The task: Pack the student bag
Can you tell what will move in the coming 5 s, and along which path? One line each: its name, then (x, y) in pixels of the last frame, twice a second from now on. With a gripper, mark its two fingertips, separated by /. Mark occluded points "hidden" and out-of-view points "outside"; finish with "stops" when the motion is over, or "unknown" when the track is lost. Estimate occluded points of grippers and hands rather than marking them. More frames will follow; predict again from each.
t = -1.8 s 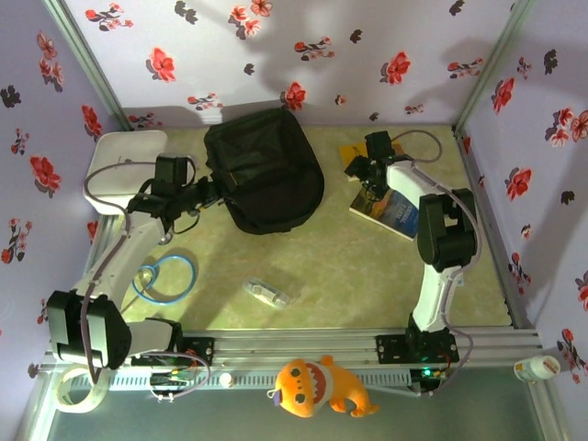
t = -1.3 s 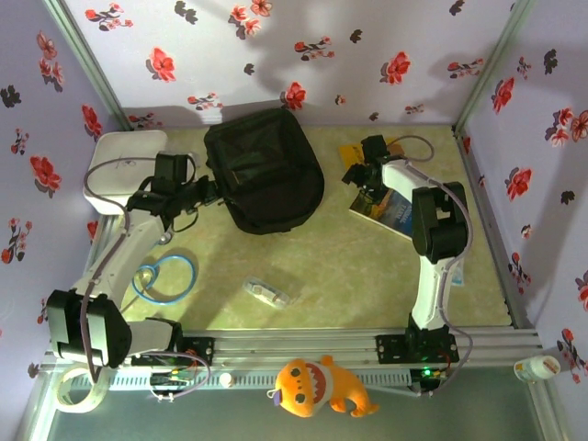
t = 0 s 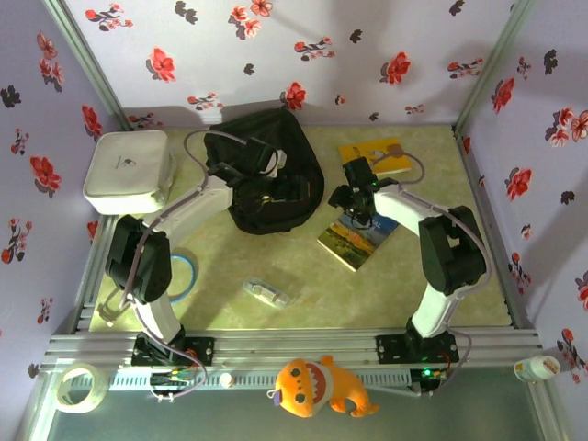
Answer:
blue Animal Farm book: (359, 233) (356, 239) (353, 245) (351, 249) (350, 248) (350, 247) (352, 246) (354, 242) (347, 231) (314, 200) (279, 165)
robot's left gripper: (276, 195)/(304, 191) (280, 197)/(308, 194) (295, 203)/(322, 202) (323, 232)/(344, 233) (324, 235)/(342, 237) (324, 239)/(341, 240) (330, 237)/(342, 236) (341, 231)/(350, 230) (340, 228)/(341, 228) (308, 190)/(310, 190) (259, 163)/(261, 162)
robot's right gripper: (336, 204)/(355, 215) (327, 220)/(345, 230) (337, 212)/(351, 223) (375, 239)/(383, 246) (378, 249)/(383, 253) (376, 250)/(381, 254) (375, 250)/(380, 253) (375, 249)/(380, 253) (374, 247)/(381, 253) (364, 223)/(384, 239) (334, 187)/(350, 208)

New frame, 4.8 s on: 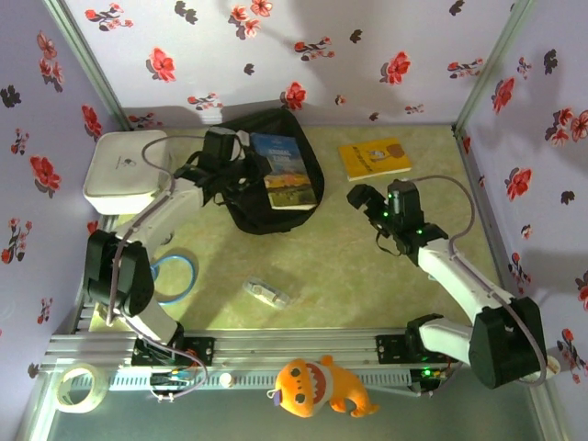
blue Animal Farm book: (284, 172) (271, 154) (273, 152) (274, 149) (304, 163) (329, 174) (331, 180) (332, 179) (343, 177) (355, 186) (327, 191)
robot's left gripper: (270, 169)/(272, 168) (258, 156)/(259, 155) (259, 146)/(260, 144) (261, 148)/(261, 146) (247, 170)/(258, 153) (228, 197)/(244, 186) (236, 216)/(244, 209) (243, 210)/(248, 206) (248, 196)/(248, 196) (256, 169)/(256, 169) (259, 163)/(259, 163)
robot's right gripper: (353, 194)/(373, 214) (304, 174)/(313, 196) (298, 159)/(297, 180) (293, 162)/(292, 169) (317, 174)/(318, 176) (339, 183)/(340, 185) (340, 189)/(341, 190) (340, 189)/(341, 190) (356, 183)/(357, 185) (365, 200)/(366, 202) (342, 202)/(343, 204)

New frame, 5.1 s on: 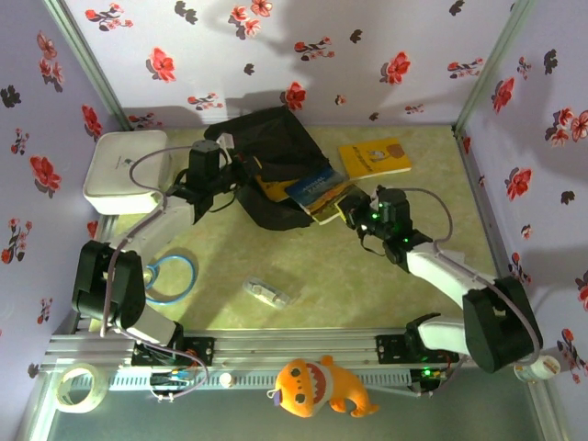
blue Animal Farm book: (322, 192) (299, 181) (294, 185) (286, 181) (278, 174) (276, 169) (276, 169) hidden hidden hidden hidden
robot's left gripper: (260, 164)/(260, 164) (261, 168)/(261, 168) (262, 172)/(262, 172) (262, 174)/(262, 174) (262, 171)/(262, 171) (263, 170)/(263, 170) (259, 172)/(259, 172) (244, 192)/(252, 182) (226, 200)/(246, 183) stops
robot's right gripper: (337, 203)/(338, 205) (315, 192)/(315, 194) (312, 195)/(313, 198) (305, 187)/(306, 189) (295, 179)/(296, 182) (289, 171)/(293, 179) (304, 177)/(309, 193) (348, 193)/(361, 212) (358, 159)/(383, 175) (353, 155)/(376, 168) (353, 162)/(377, 171)

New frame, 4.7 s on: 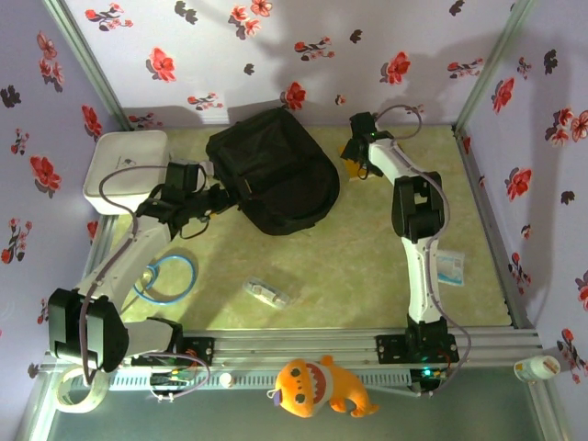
yellow illustrated book: (375, 158) (376, 160) (376, 176) (373, 194) (372, 198) (372, 203) (369, 229) (367, 243) stops
robot's left gripper: (222, 205)/(246, 190) (226, 200)/(251, 186) (229, 200)/(254, 187) (251, 194)/(277, 184) (272, 195)/(299, 188) (283, 201)/(310, 195) (298, 210)/(326, 207) (329, 223)/(355, 225) (337, 234)/(353, 237) (339, 237)/(353, 239) (341, 238)/(352, 240)
robot's right gripper: (353, 157)/(377, 168) (354, 164)/(377, 172) (360, 185)/(385, 191) (375, 227)/(400, 237) (370, 190)/(395, 202) (367, 190)/(390, 198) (363, 222)/(387, 229) (377, 227)/(396, 242) (388, 243)/(396, 250) (387, 245)/(393, 251) (385, 244)/(390, 249)

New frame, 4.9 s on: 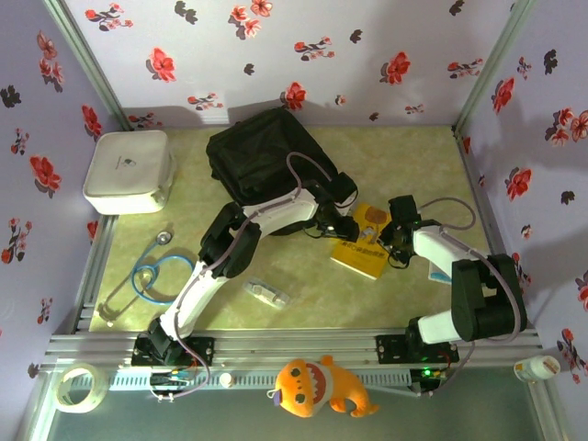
yellow illustrated book: (365, 241) (367, 239) (370, 232) (367, 227) (345, 204) (310, 169) (275, 135) (277, 137) (286, 146) (324, 155) (351, 168)
robot's left gripper: (340, 238)/(353, 240) (345, 230)/(356, 230) (350, 227)/(359, 226) (354, 230)/(356, 229) (323, 194)/(325, 193) (272, 173)/(273, 172) (270, 152)/(271, 150) (270, 150)/(271, 148) (270, 156)/(271, 154) (247, 182)/(266, 173) (257, 216)/(271, 205)
robot's right gripper: (385, 244)/(391, 249) (385, 243)/(390, 249) (382, 239)/(387, 245) (380, 236)/(386, 244) (371, 207)/(387, 228) (337, 181)/(345, 203) (300, 151)/(296, 174) (290, 150)/(287, 163) (291, 155)/(291, 158) (337, 169)/(339, 172) (358, 181)/(360, 183)

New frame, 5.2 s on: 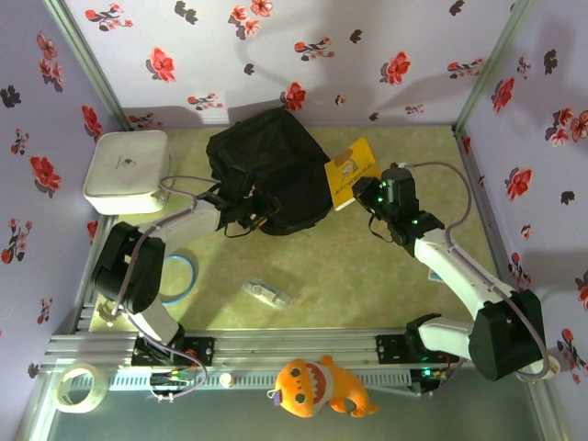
yellow illustrated book: (354, 174) (357, 176) (376, 175) (353, 192) (330, 191) (308, 185) (294, 182) (287, 176) stops
robot's left gripper: (266, 217)/(277, 208) (276, 212)/(276, 212) (273, 187)/(273, 187) (279, 172)/(279, 172) stops
robot's right gripper: (358, 184)/(360, 186) (361, 186)/(363, 188) (378, 188)/(380, 190) (361, 209)/(363, 212) (341, 196)/(342, 199) (323, 195)/(324, 198) (309, 191)/(310, 194) (306, 182)/(308, 186) (309, 182)/(314, 193) (310, 184)/(312, 188) (312, 182)/(315, 188)

